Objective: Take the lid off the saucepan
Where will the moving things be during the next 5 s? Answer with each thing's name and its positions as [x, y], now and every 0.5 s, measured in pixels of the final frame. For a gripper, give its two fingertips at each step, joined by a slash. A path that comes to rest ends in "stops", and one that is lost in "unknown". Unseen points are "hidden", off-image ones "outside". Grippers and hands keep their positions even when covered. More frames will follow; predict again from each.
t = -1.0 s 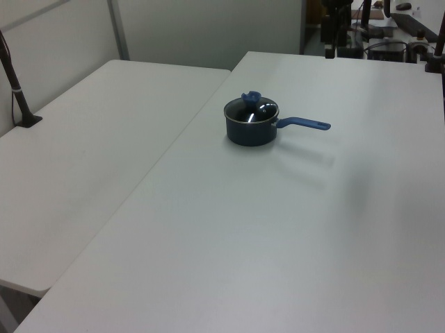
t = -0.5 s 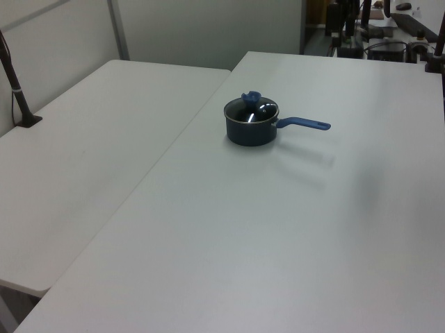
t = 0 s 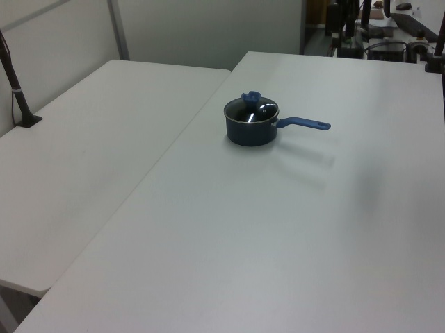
glass lid with blue knob: [252, 109] [252, 109] [252, 109] [252, 109] [252, 109] [252, 109] [251, 109] [251, 107] [259, 86] [286, 70] [304, 79]
gripper: [349, 37]/[337, 47] [339, 42]/[326, 52] [308, 59]/[291, 69] [278, 70]/[257, 75] [269, 84]/[246, 89] [264, 93]/[240, 97] [258, 97]/[240, 100] [257, 96]/[241, 99] [264, 72]/[247, 75] [297, 54]/[281, 57] [312, 68]/[296, 70]

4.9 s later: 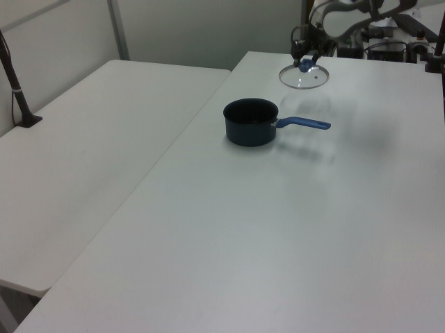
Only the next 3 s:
glass lid with blue knob: [304, 75] [306, 93] [305, 100] stops
gripper: [312, 65]/[296, 67] [313, 85]/[298, 87] [313, 91]/[298, 93] [318, 93]/[297, 96] [316, 82]/[293, 87] [325, 58]/[303, 68] [335, 57]/[319, 69]

